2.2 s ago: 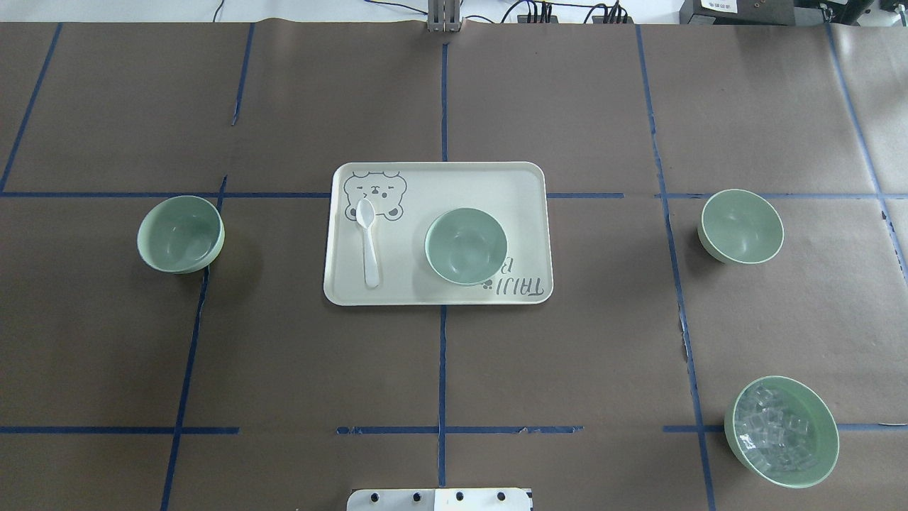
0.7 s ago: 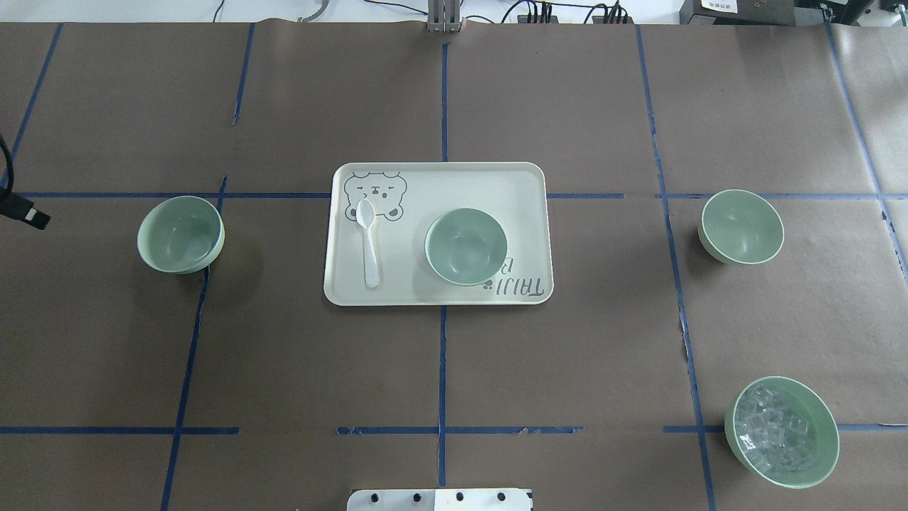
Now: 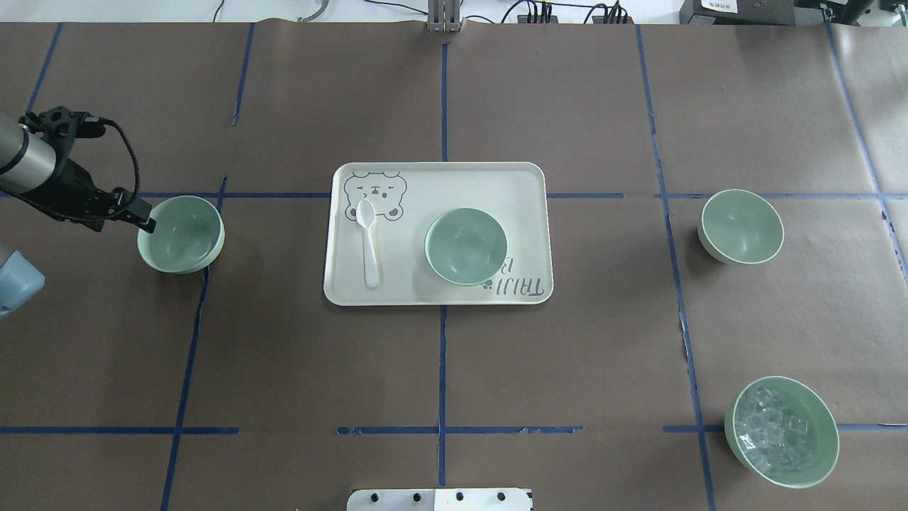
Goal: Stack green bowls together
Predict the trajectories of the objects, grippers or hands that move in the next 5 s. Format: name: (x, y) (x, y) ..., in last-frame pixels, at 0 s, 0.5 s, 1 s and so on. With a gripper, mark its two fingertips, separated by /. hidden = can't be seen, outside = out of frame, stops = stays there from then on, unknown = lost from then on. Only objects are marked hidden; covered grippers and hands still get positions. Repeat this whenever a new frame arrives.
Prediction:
green bowl: (180, 234) (181, 234) (200, 223) (276, 202) (423, 227) (457, 231) (464, 234) (467, 237) stops
robot's left gripper: (102, 226)/(150, 227) (127, 237)/(167, 240) (153, 239)/(159, 239) (241, 199)/(244, 198) (384, 243)/(387, 242) (420, 249)/(422, 248) (421, 244)/(424, 243) (426, 252)/(429, 251) (411, 248)/(445, 239) (327, 192)/(380, 179) (240, 153)/(294, 138)
robot's right gripper: outside outside outside outside outside outside outside outside (906, 175)/outside (834, 189)/(881, 182) (778, 233)/(825, 228)

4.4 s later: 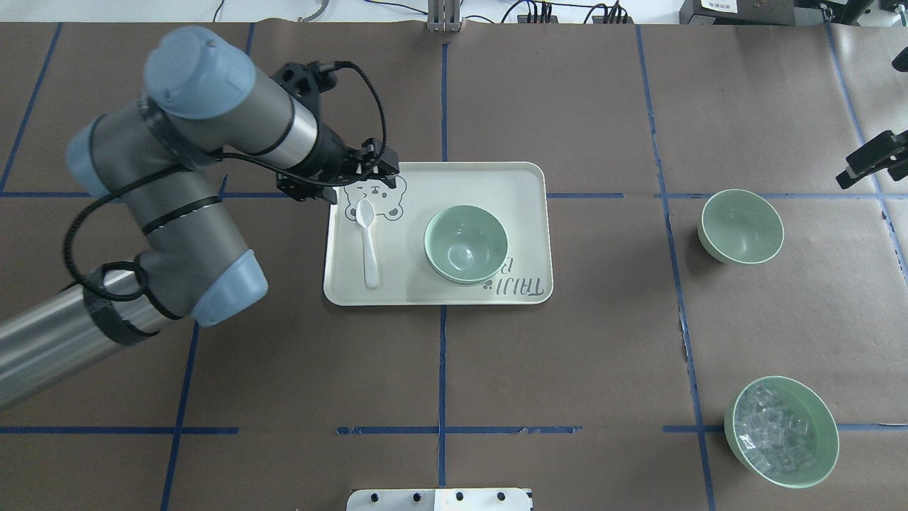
green bowl: (741, 227) (741, 227) (741, 227) (746, 231) (675, 199) (572, 211) (476, 230) (471, 233) stops
robot's left gripper: (340, 197)/(393, 183) (244, 154)/(298, 139) (229, 150)/(283, 136) (228, 150)/(282, 135) (217, 159)/(271, 145) (216, 169)/(270, 156) (219, 174)/(273, 162) (221, 176)/(275, 163) (222, 177)/(277, 165) (227, 182)/(281, 170) (216, 188)/(270, 178)
robot's right gripper: (844, 185)/(891, 177) (781, 231)/(829, 226) (763, 238)/(804, 236) (766, 237)/(777, 237) (709, 209)/(712, 209) (575, 216)/(577, 217) (510, 245)/(512, 246) (497, 253)/(500, 254) (503, 250)/(505, 251) (496, 246)/(505, 250) (508, 213)/(552, 235)

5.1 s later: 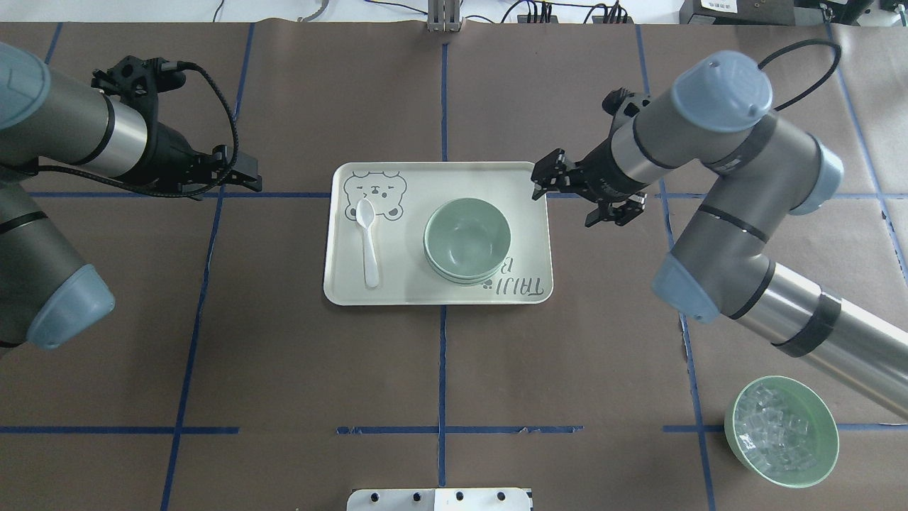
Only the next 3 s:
robot's left gripper: (198, 194)/(252, 188) (44, 183)/(98, 201) outside outside outside outside outside
robot's right gripper: (540, 196)/(587, 220) (734, 170)/(783, 182) (906, 171)/outside outside outside stops

